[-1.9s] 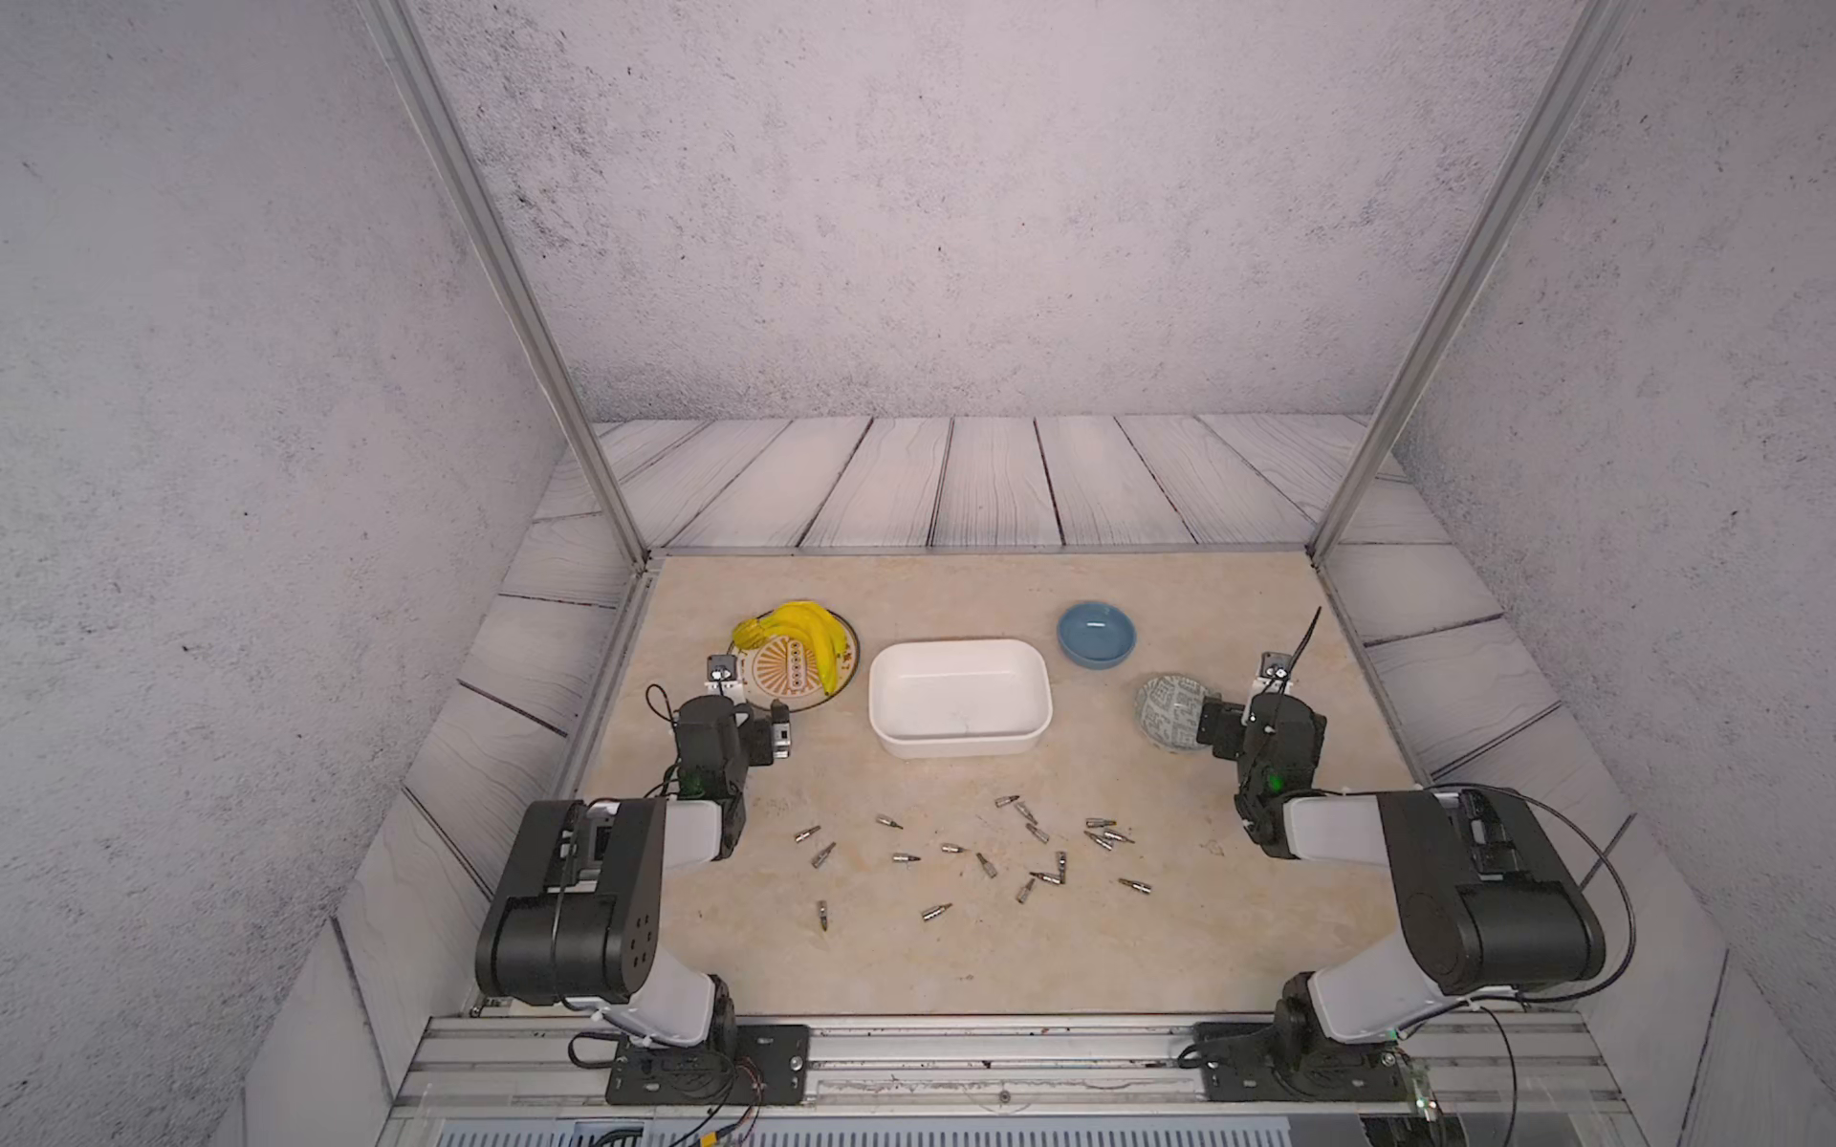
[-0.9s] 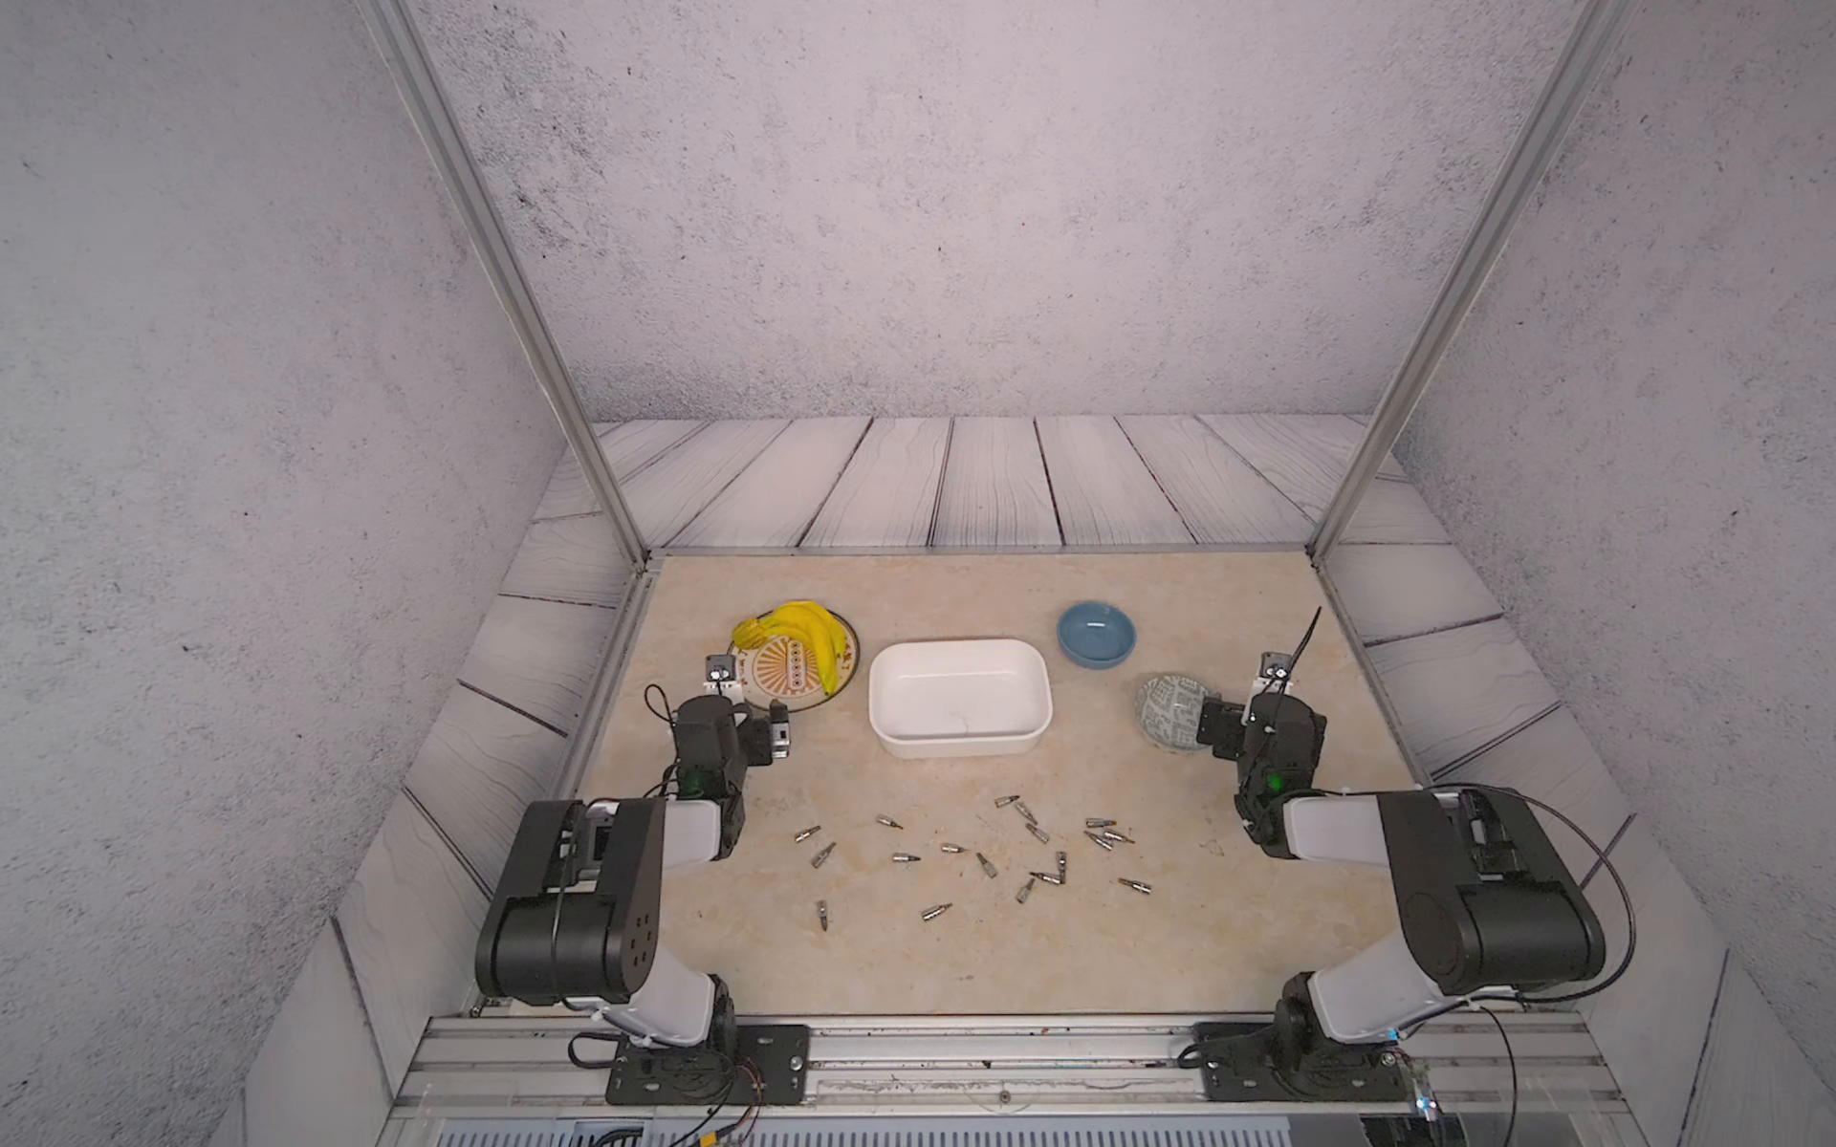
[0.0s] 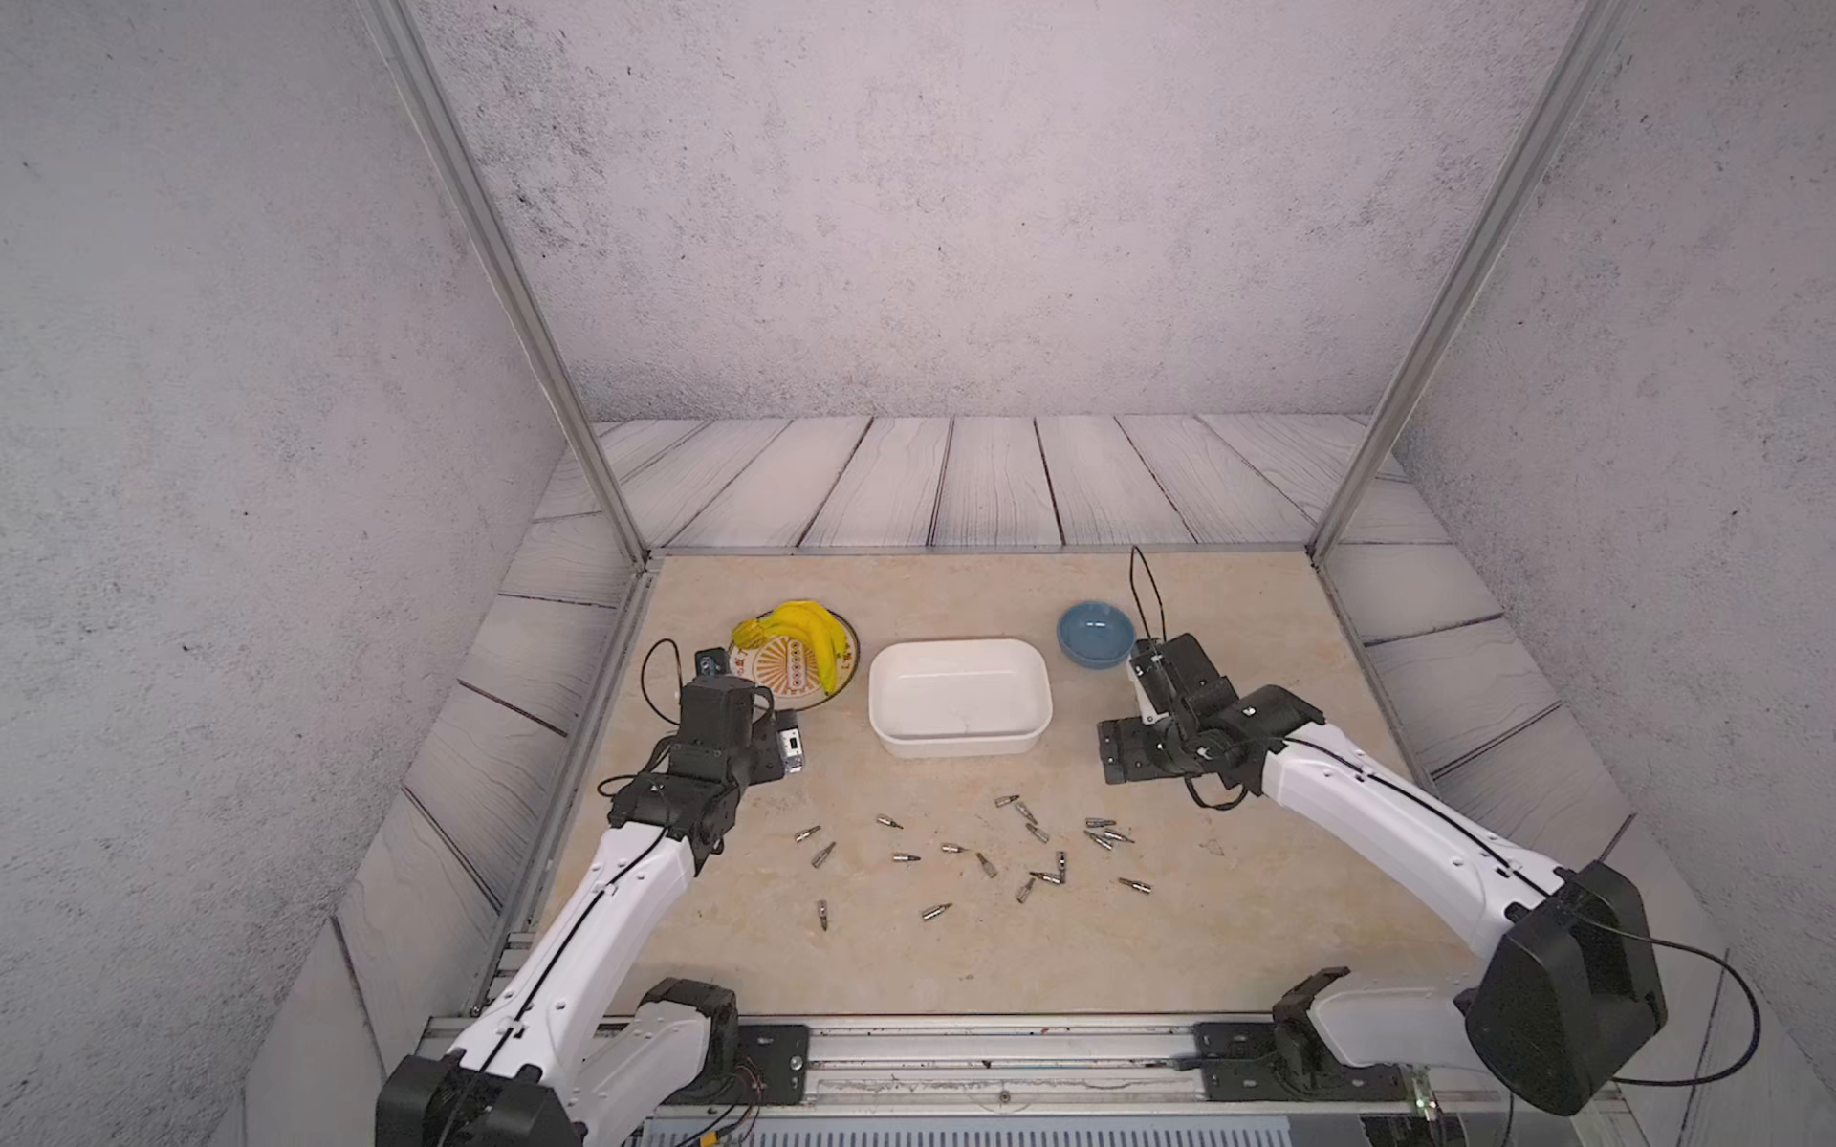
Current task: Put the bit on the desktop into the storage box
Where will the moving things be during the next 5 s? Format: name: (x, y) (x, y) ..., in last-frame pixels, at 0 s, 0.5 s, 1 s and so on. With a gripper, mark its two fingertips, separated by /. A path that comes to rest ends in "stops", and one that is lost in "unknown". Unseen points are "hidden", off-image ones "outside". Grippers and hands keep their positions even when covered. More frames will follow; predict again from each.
robot's left gripper: (708, 743)/(784, 727) (738, 784)/(814, 769) (746, 795)/(822, 781) (744, 799)/(820, 785) (744, 803)/(820, 789) (745, 806)/(821, 792) (745, 808)/(821, 795) (747, 814)/(823, 801) stops
robot's right gripper: (1106, 753)/(1173, 746) (1121, 865)/(1180, 860) (1116, 898)/(1170, 892) (1115, 898)/(1163, 892) (1121, 898)/(1161, 892) (1123, 899)/(1157, 892) (1125, 898)/(1151, 892) (1129, 896)/(1141, 893) (1125, 895)/(1151, 888) (1111, 885)/(1138, 877) (1115, 883)/(1125, 879)

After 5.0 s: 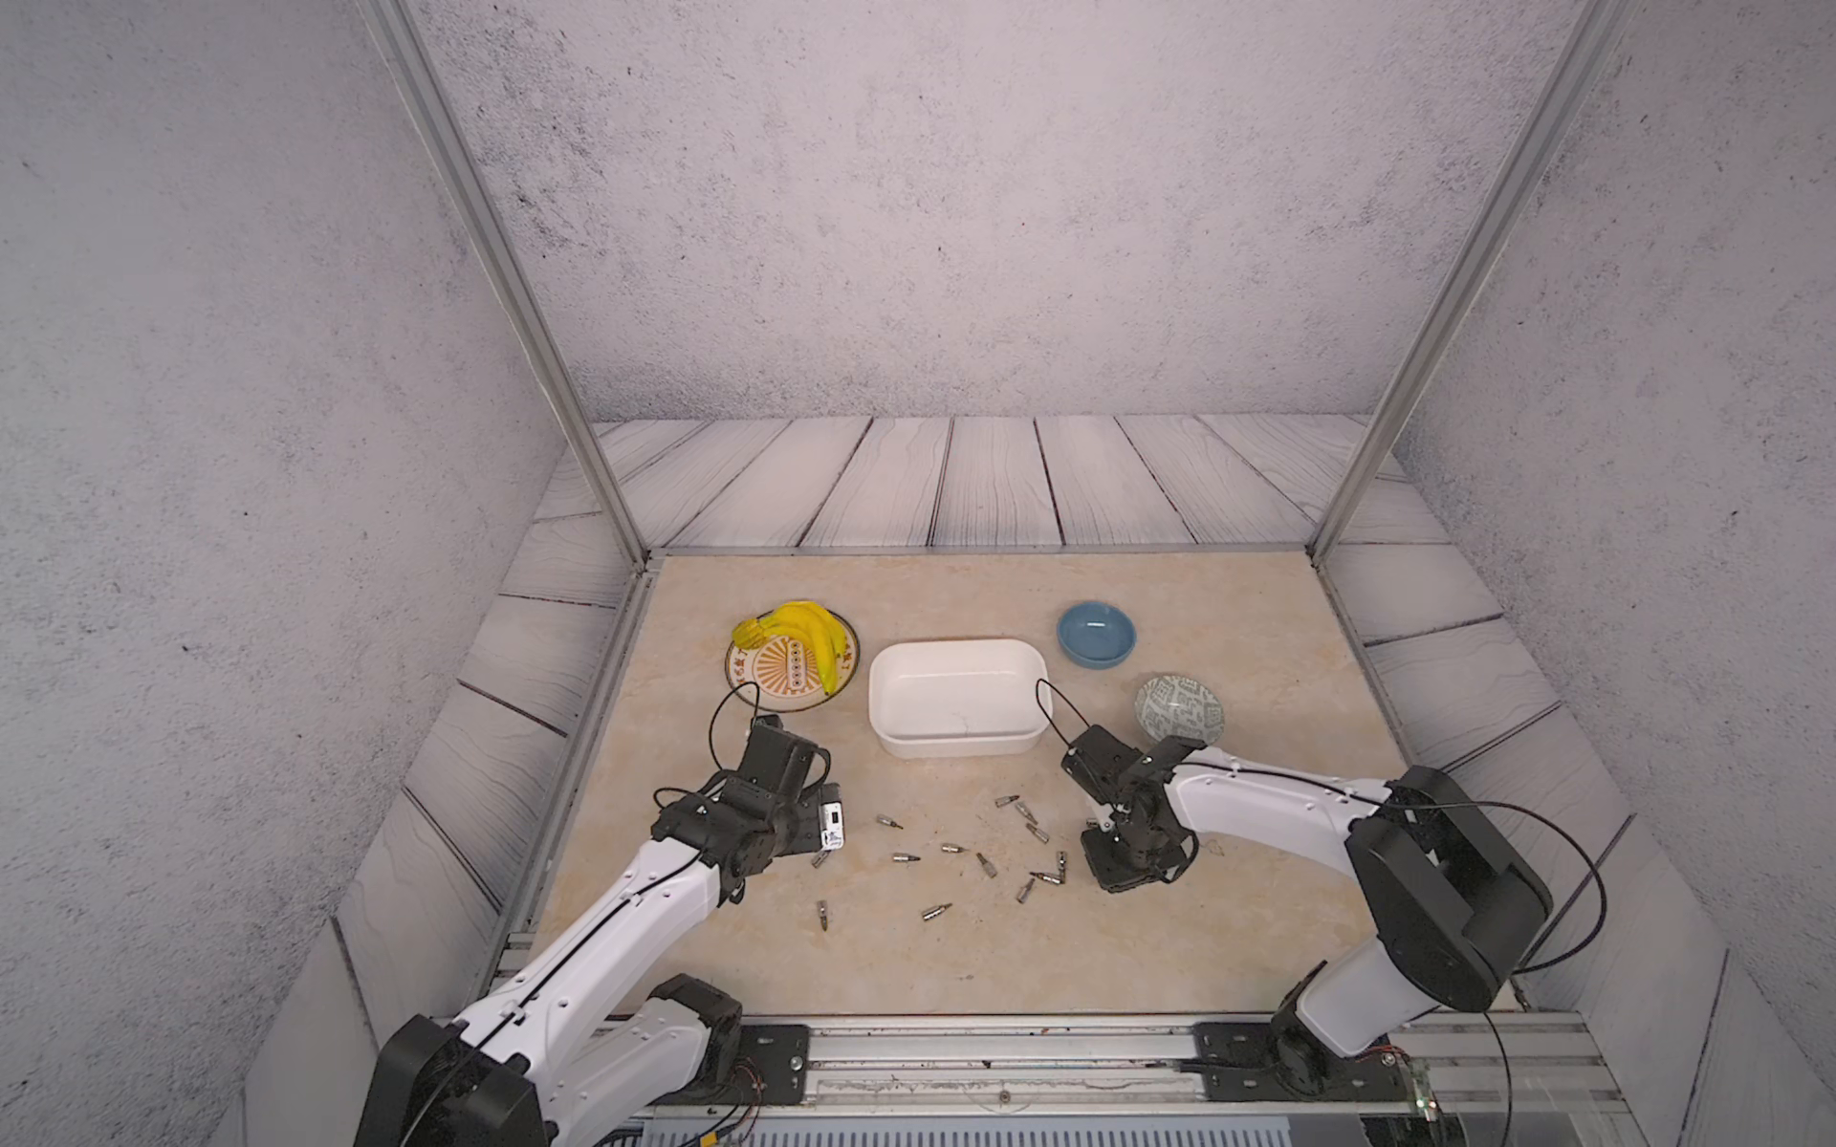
robot's left gripper: (752, 823)/(828, 812) (767, 831)/(840, 822) (785, 872)/(862, 869) (788, 896)/(864, 891) (789, 909)/(861, 902) (798, 912)/(849, 906) (796, 914)/(830, 911) (804, 915)/(835, 912) (818, 913)/(836, 911) (825, 911)/(833, 910) (862, 743)/(869, 742)
robot's right gripper: (1115, 883)/(1125, 879) (1106, 861)/(1114, 859) (1002, 681)/(1009, 679) (1001, 713)/(1008, 711) (1003, 711)/(1010, 709) (992, 714)/(1016, 707) (984, 691)/(1014, 682) (993, 649)/(1026, 639) (1002, 664)/(1034, 654) (1021, 666)/(1054, 655) (1067, 725)/(1111, 712)

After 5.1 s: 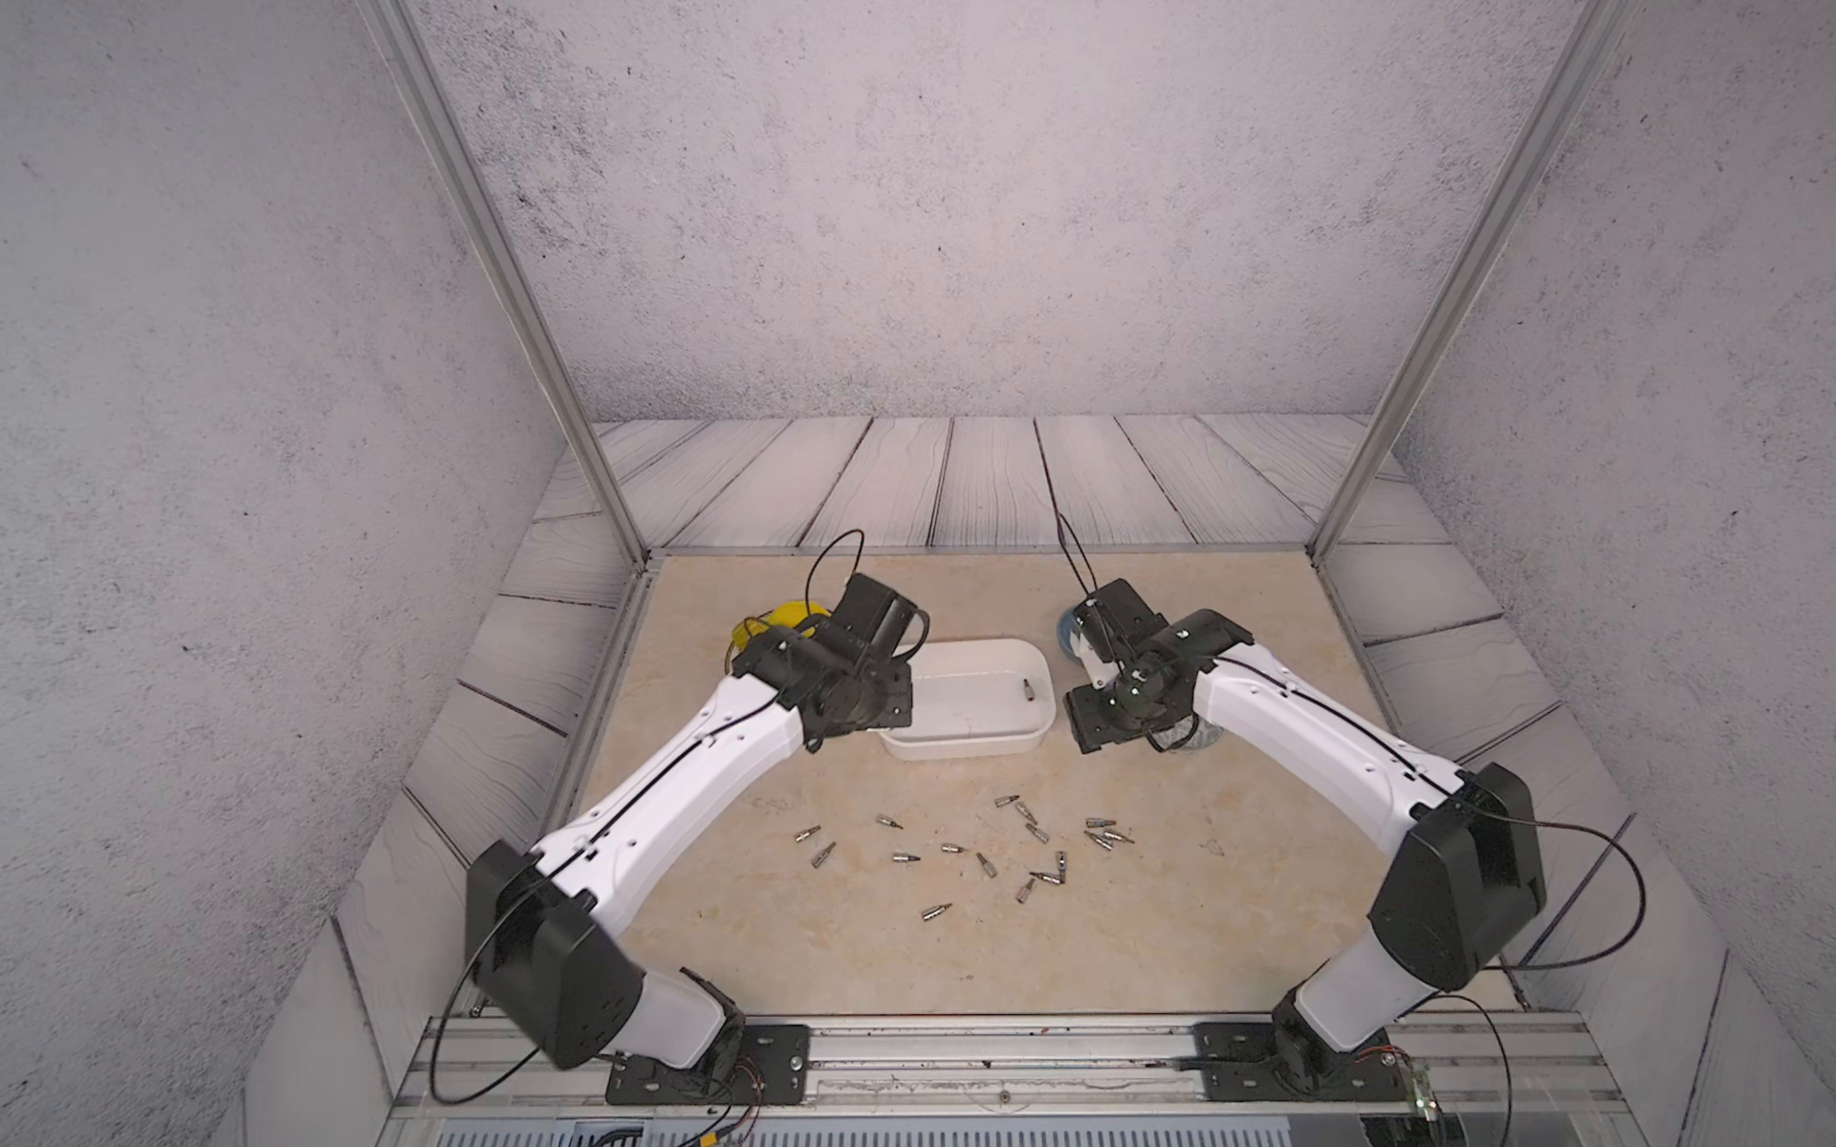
silver screwdriver bit: hidden (961, 680) (995, 691) (1007, 694) (1007, 698) (1018, 700) stops
robot's left gripper: (877, 703)/(884, 703) (958, 672)/(965, 673) (993, 688)/(999, 688) (1007, 689)/(1012, 689) (1008, 695)/(1013, 695) (999, 692)/(1028, 693) (992, 643)/(1027, 645) (955, 643)/(993, 646) (887, 663)/(928, 665) (860, 707)/(901, 710) (857, 708)/(899, 710)
robot's right gripper: (1076, 734)/(1122, 722) (1104, 775)/(1153, 769) (1101, 787)/(1148, 781) (1098, 842)/(1141, 839) (1096, 852)/(1138, 849) (1096, 848)/(1138, 845) (1091, 841)/(1132, 837) stops

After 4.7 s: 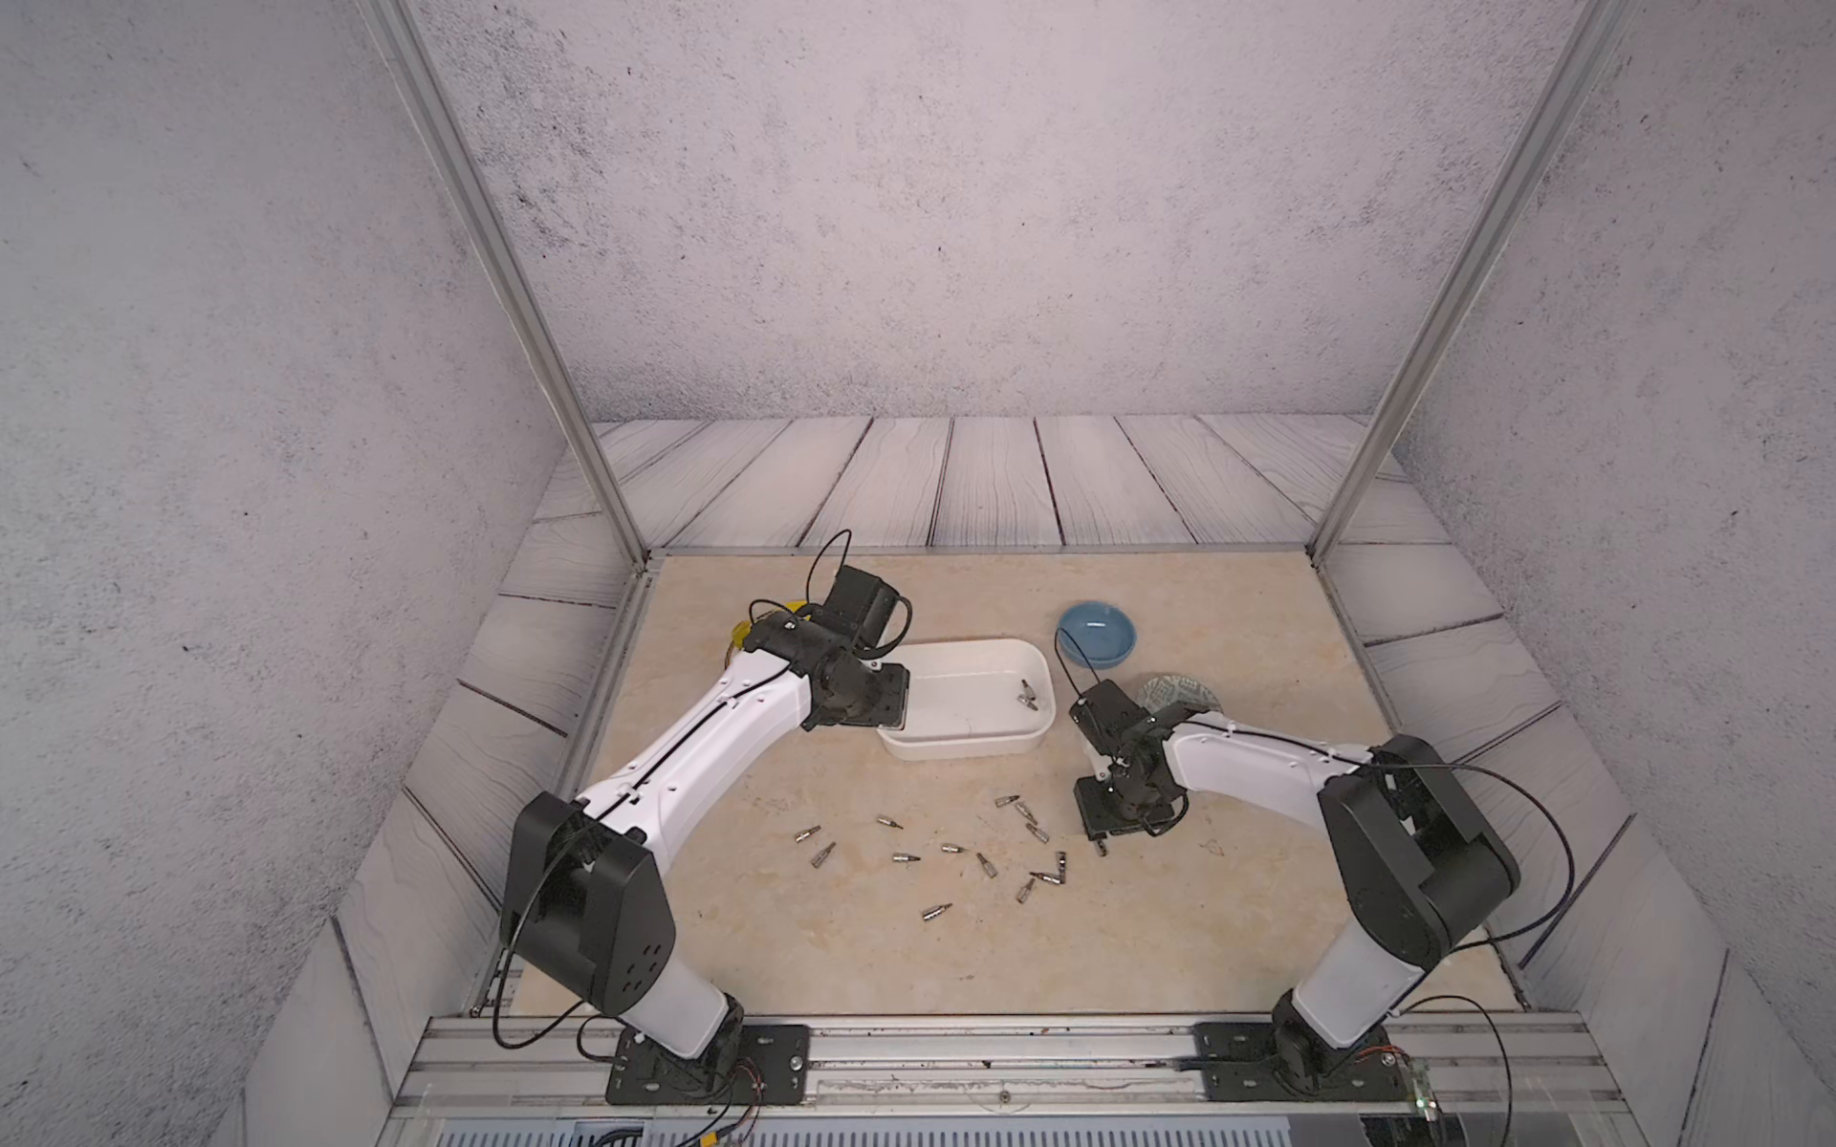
robot's left gripper: (857, 708)/(899, 710) (857, 709)/(899, 711) (856, 713)/(898, 715) (854, 720)/(895, 722) (834, 739)/(878, 741) (824, 753)/(869, 754) (803, 786)/(852, 785) (786, 809)/(836, 800) (781, 829)/(827, 810) stops
robot's right gripper: (1089, 829)/(1125, 823) (1105, 826)/(1142, 819) (1097, 824)/(1130, 820) (1099, 826)/(1127, 822) (1105, 824)/(1124, 822) (1113, 824)/(1121, 823) (1109, 803)/(1117, 802) (1050, 680)/(1058, 679) (991, 699)/(999, 697) (985, 716)/(992, 714) (984, 715)/(994, 712)

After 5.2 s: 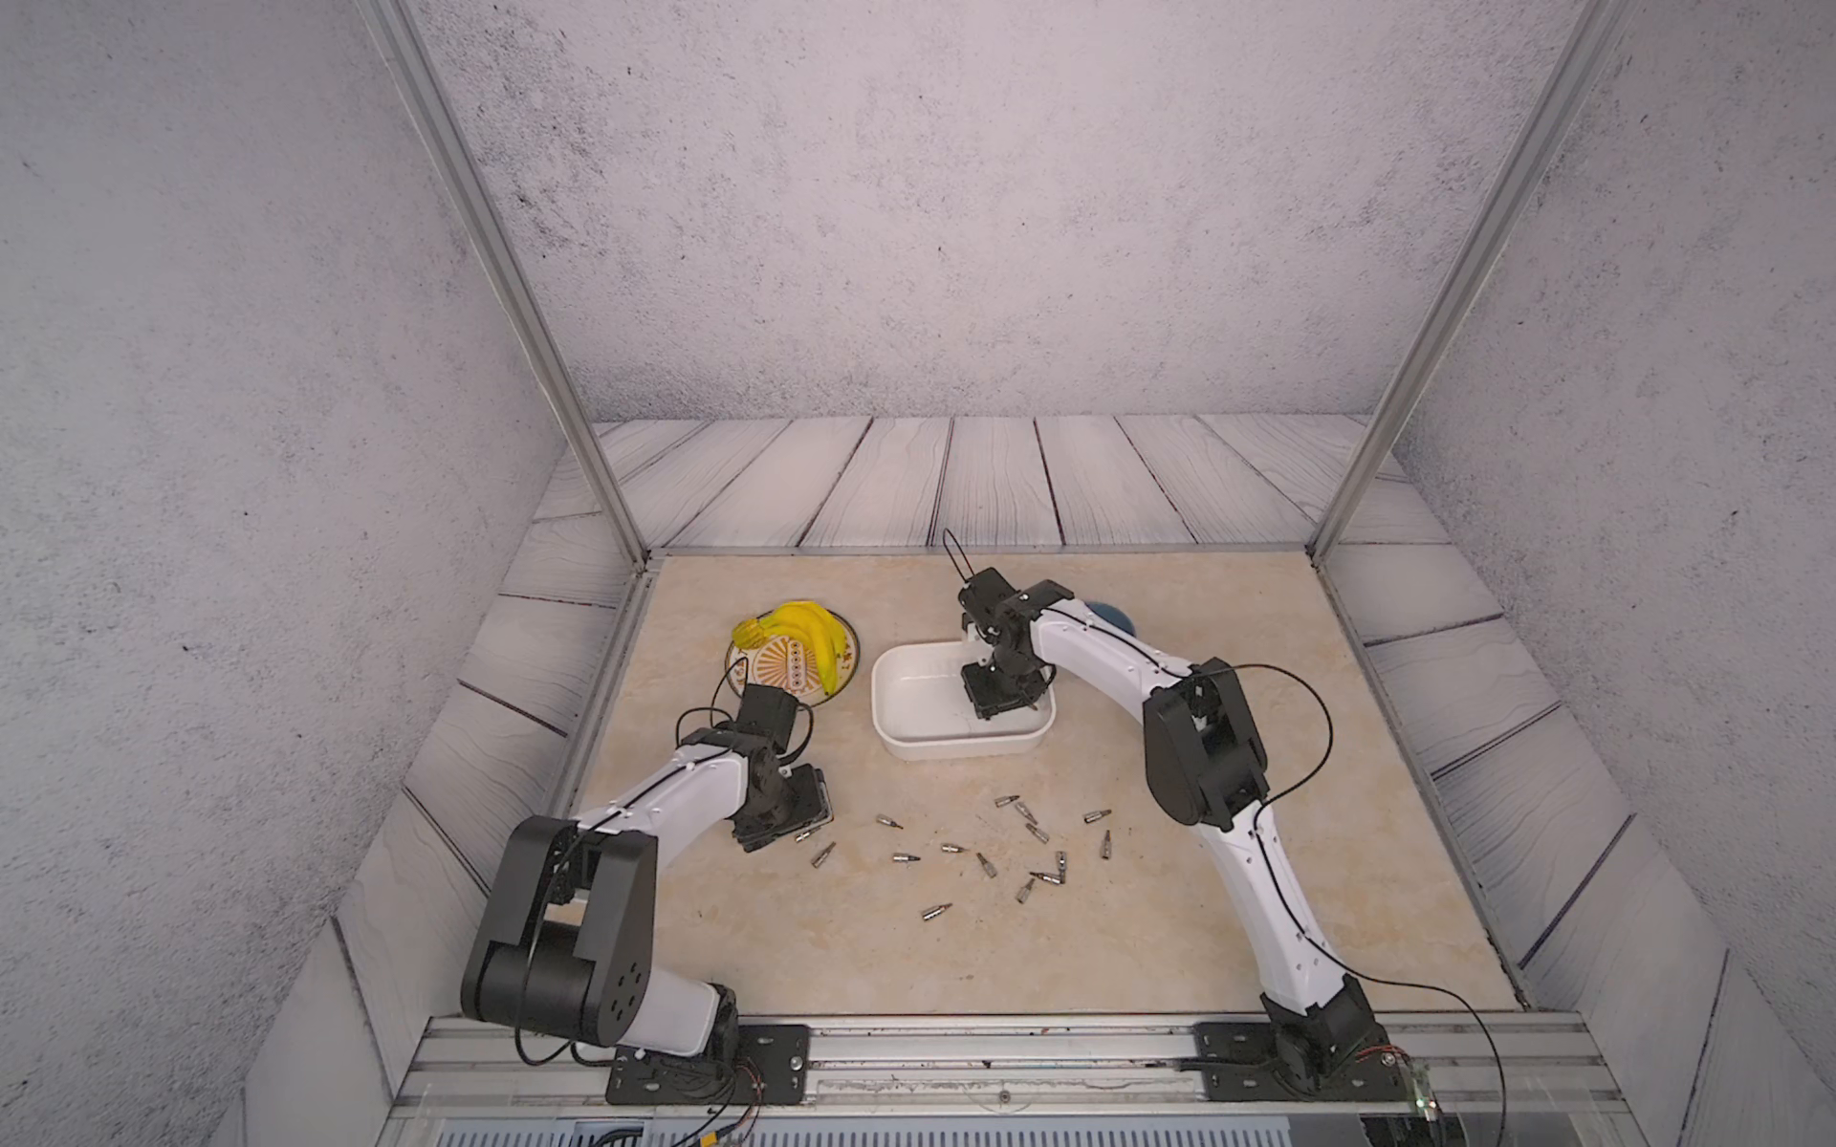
silver screwdriver bit: (806, 834) (806, 834) hidden hidden hidden hidden hidden hidden hidden hidden (944, 705)
robot's left gripper: (779, 833)/(824, 816) (783, 834)/(823, 819) (801, 836)/(840, 824) (800, 840)/(826, 832) (797, 853)/(828, 846) (802, 856)/(823, 851) (806, 855)/(813, 854) (815, 843)/(822, 842) (856, 715)/(863, 714) (914, 702)/(920, 702) (942, 705)/(948, 705)
robot's right gripper: (979, 715)/(999, 709) (983, 711)/(1005, 706) (995, 701)/(1016, 696) (1000, 700)/(1022, 695) (1003, 697)/(1024, 692) (1011, 707)/(1032, 702) (1037, 699)/(1063, 692) (1094, 784)/(1131, 776) (1103, 812)/(1142, 807) (1094, 815)/(1134, 812) (1089, 823)/(1125, 821)

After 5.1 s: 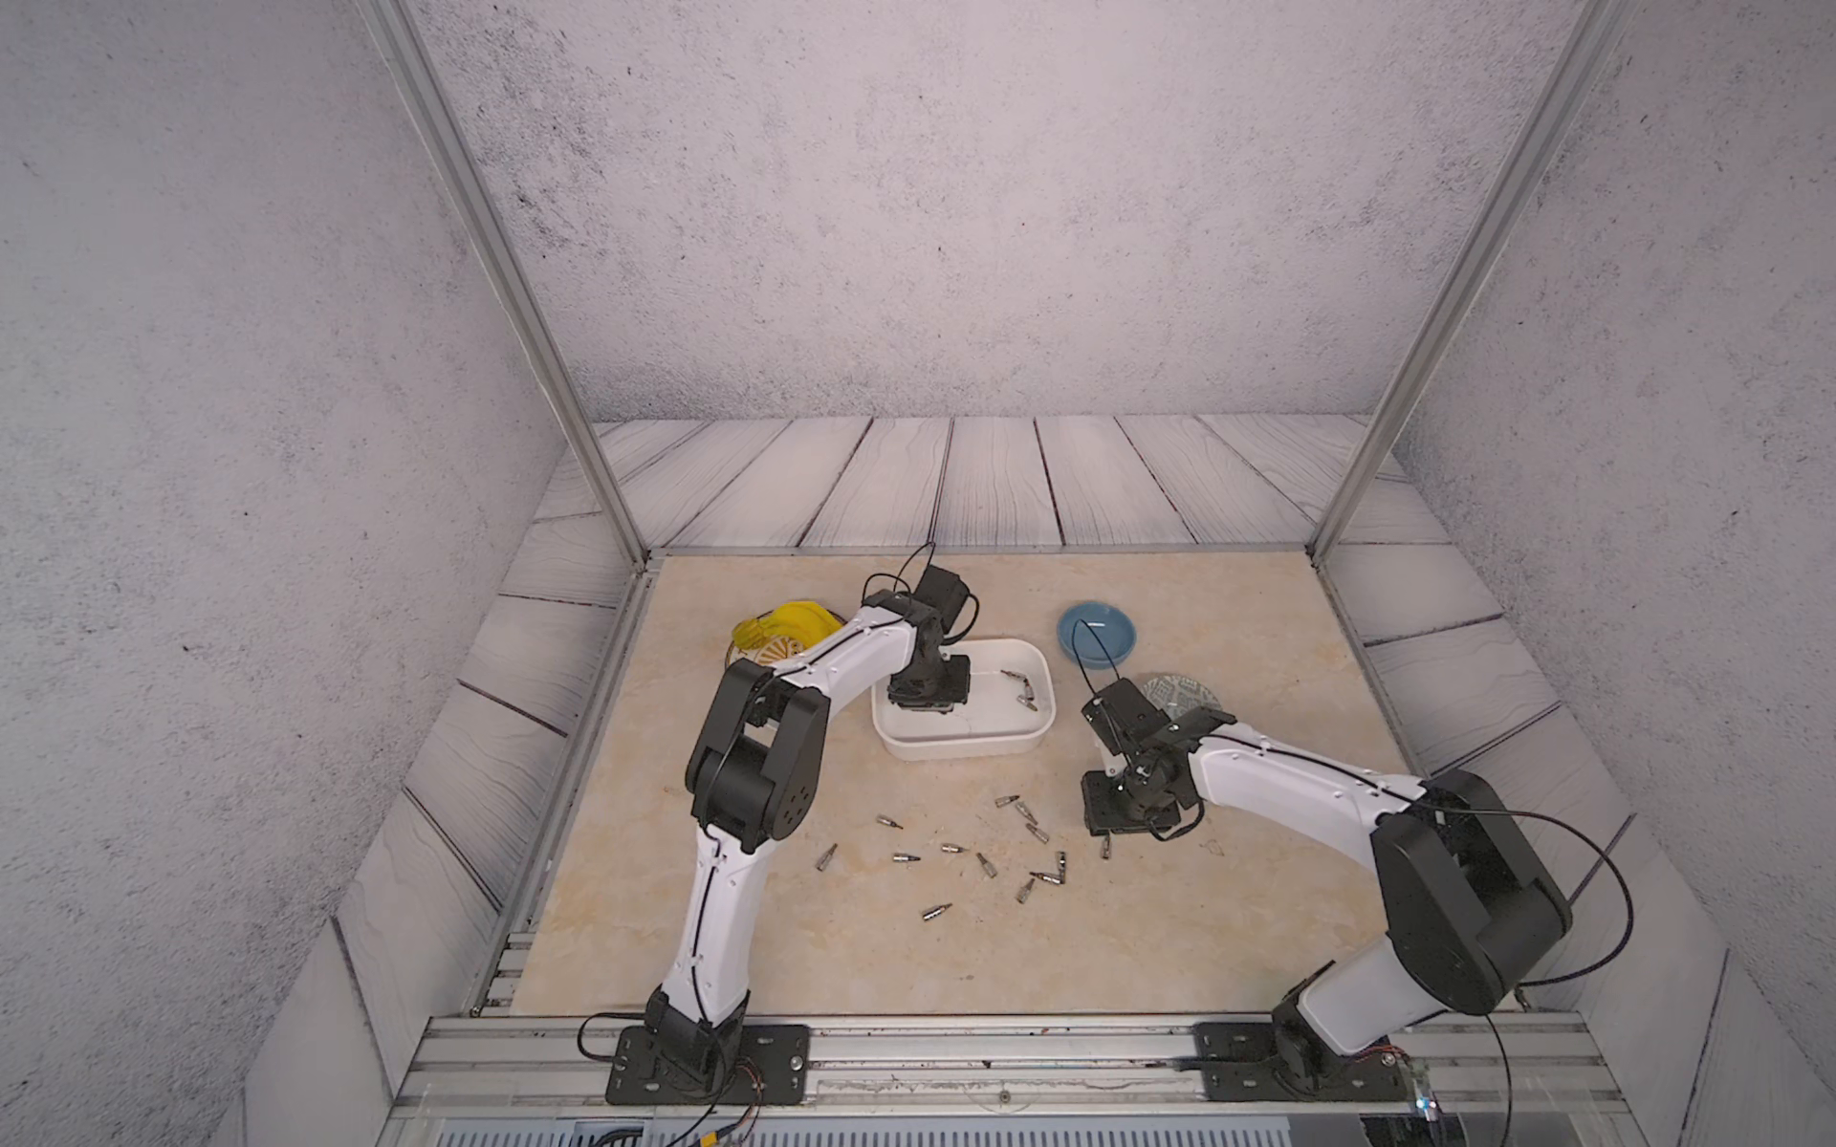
silver screwdriver bit: (1105, 846) (1105, 846) hidden hidden hidden hidden (990, 720) (989, 719) (987, 717) stops
robot's left gripper: (943, 707)/(949, 707) (945, 710)/(951, 711) (944, 711)/(953, 712) (941, 710)/(961, 710) (938, 650)/(962, 650) (858, 689)/(886, 689) (811, 808)/(839, 807) (817, 844)/(845, 842) (811, 858)/(838, 856) (812, 864)/(834, 863) (815, 864)/(823, 863)
robot's right gripper: (1088, 823)/(1124, 821) (1092, 846)/(1123, 844) (1100, 848)/(1120, 846) (1106, 848)/(1114, 847) (1098, 826)/(1106, 825) (1024, 685)/(1031, 684) (984, 715)/(991, 714) (980, 721)/(986, 719) (980, 717)/(985, 715) (978, 716)/(994, 711) (989, 649)/(1009, 643)

